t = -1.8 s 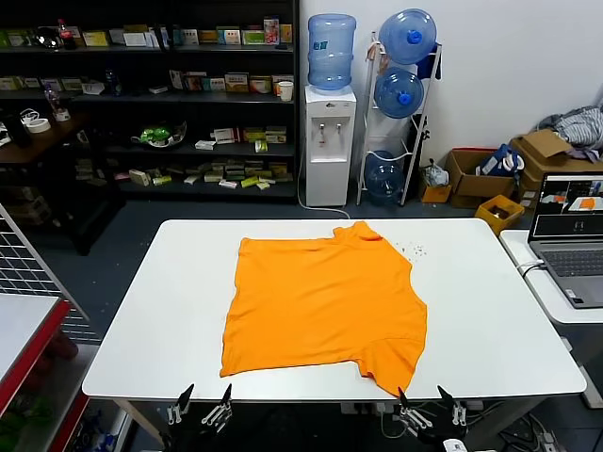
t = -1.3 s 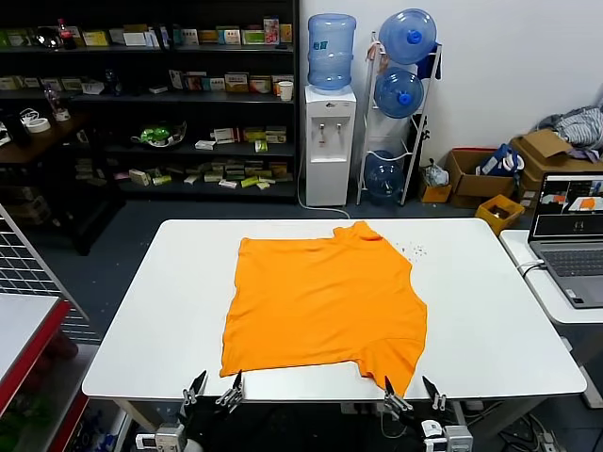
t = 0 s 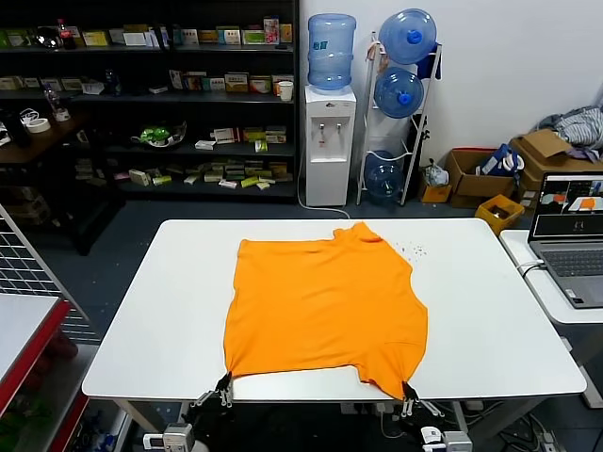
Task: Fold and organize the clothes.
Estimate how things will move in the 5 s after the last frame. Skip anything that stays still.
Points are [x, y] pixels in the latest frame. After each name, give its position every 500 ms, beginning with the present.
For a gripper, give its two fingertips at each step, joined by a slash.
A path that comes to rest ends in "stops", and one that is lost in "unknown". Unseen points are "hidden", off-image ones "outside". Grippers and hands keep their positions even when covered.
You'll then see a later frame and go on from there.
orange T-shirt: [330, 308] [333, 325] [333, 318] [333, 305] [331, 297] [332, 298] [332, 298] [332, 298] [332, 298] [332, 299] [331, 307]
robot's left gripper: [229, 380]/[231, 380] [225, 392]/[227, 392] [227, 362]/[229, 362] [232, 328]/[234, 329] [230, 314]/[233, 314] [220, 314]/[241, 315] [215, 340]/[250, 341] [215, 341]/[249, 341] [222, 339]/[248, 340] [232, 338]/[238, 338] [225, 339]/[228, 339]
robot's right gripper: [401, 382]/[397, 382] [411, 398]/[408, 398] [410, 350]/[407, 350] [408, 312]/[405, 312] [402, 290]/[400, 290] [409, 286]/[392, 287] [432, 313]/[397, 316] [429, 330]/[395, 331] [419, 334]/[401, 335] [416, 336]/[413, 336] [421, 345]/[418, 345]

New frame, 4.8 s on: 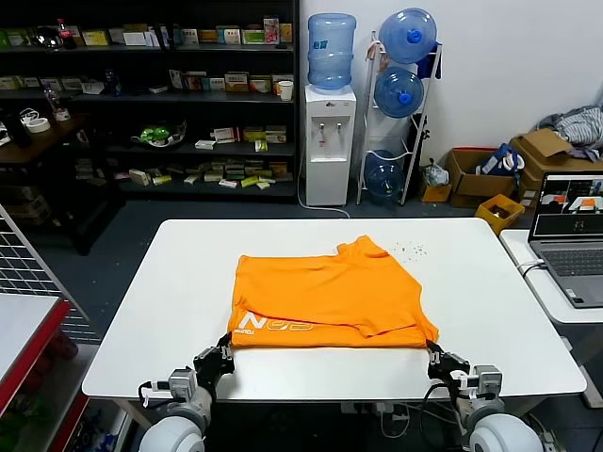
orange T-shirt: [333, 300] [330, 316] [330, 323] [331, 330] [331, 330] [331, 330] [331, 330] [331, 330] [331, 329] [332, 331] [332, 338]
robot's left gripper: [229, 337]/[231, 337] [223, 351]/[225, 351] [212, 358]/[228, 359] [208, 303]/[242, 305] [219, 272]/[249, 272] [224, 274]/[253, 275] [228, 278]/[255, 279] [239, 278]/[249, 278] [240, 276]/[242, 276] [239, 280]/[241, 280] [244, 298]/[246, 298]
robot's right gripper: [421, 338]/[418, 338] [424, 366]/[421, 366] [436, 354]/[417, 354] [424, 276]/[390, 276] [392, 250]/[362, 249] [385, 256]/[356, 255] [378, 262]/[356, 261] [368, 262]/[363, 262] [373, 255]/[370, 255] [384, 267]/[381, 267] [394, 288]/[391, 288]

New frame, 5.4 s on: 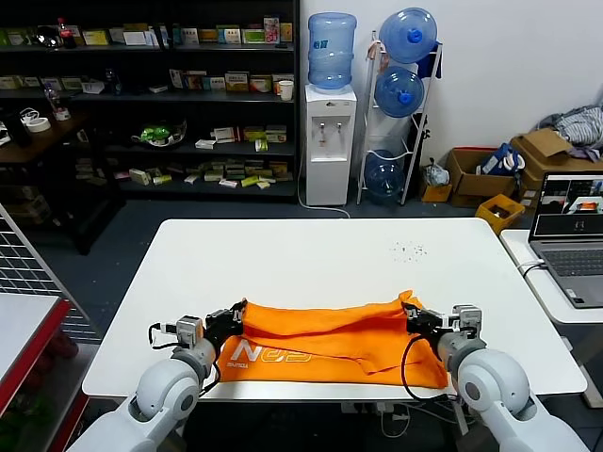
orange T-shirt: [332, 345] [332, 345] [332, 346] [325, 346] [309, 346] [292, 346] [254, 344] [242, 343] [266, 342] [273, 342] [274, 343]
robot's left gripper: [245, 305]/[247, 305] [240, 314]/[249, 315] [224, 326]/[253, 329] [223, 338]/[252, 340] [236, 340]/[245, 340] [228, 335]/[231, 335] [153, 322]/[156, 322] [161, 320]/[164, 320] [250, 327]/[253, 326] [289, 321]/[292, 321] [275, 322]/[297, 317]
robot's right gripper: [397, 303]/[395, 303] [406, 314]/[393, 315] [423, 323]/[390, 324] [426, 328]/[390, 329] [426, 330]/[391, 330] [427, 329]/[392, 329] [420, 327]/[385, 327] [420, 330]/[384, 330] [421, 335]/[385, 334] [418, 336]/[382, 336] [415, 335]/[380, 335]

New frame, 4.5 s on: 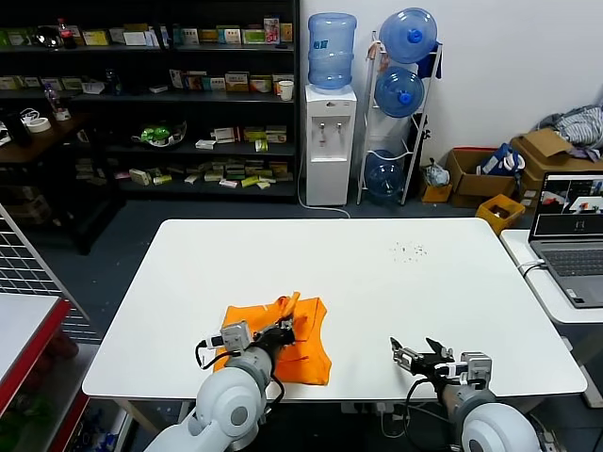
orange T-shirt: [273, 342] [274, 343] [274, 343] [274, 343] [274, 343] [274, 343] [265, 342] [230, 339] [180, 329] [172, 323] [234, 317]
robot's left gripper: [289, 321]/[292, 321] [275, 322]/[297, 317] [213, 338]/[246, 332] [207, 343]/[238, 341] [215, 342]/[234, 341] [231, 340]/[233, 340] [223, 332]/[225, 332] [189, 315]/[192, 315] [138, 297]/[141, 297] [137, 294]/[140, 295] [282, 311]/[284, 310]
robot's right gripper: [418, 336]/[382, 336] [415, 335]/[380, 335] [412, 334]/[377, 334] [416, 335]/[380, 335] [414, 336]/[379, 336] [414, 338]/[379, 338] [415, 336]/[380, 336] [416, 330]/[381, 331] [417, 327]/[382, 328] [421, 331]/[385, 330] [431, 344]/[394, 341]

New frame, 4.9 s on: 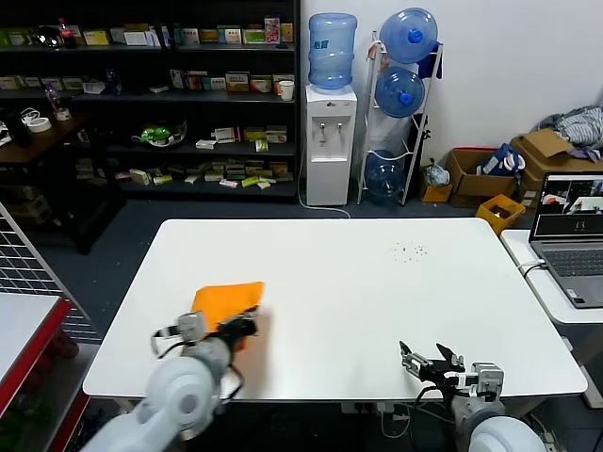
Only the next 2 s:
orange T-shirt: [223, 315] [276, 324] [330, 333] [340, 335] [340, 335]
robot's left gripper: [252, 312]/[254, 311] [361, 314]/[363, 313] [391, 320]/[396, 319] [335, 311]/[359, 308] [207, 310]/[241, 308]
robot's right gripper: [429, 341]/[392, 339] [438, 346]/[400, 343] [441, 342]/[403, 340] [467, 325]/[427, 329] [502, 302]/[460, 306]

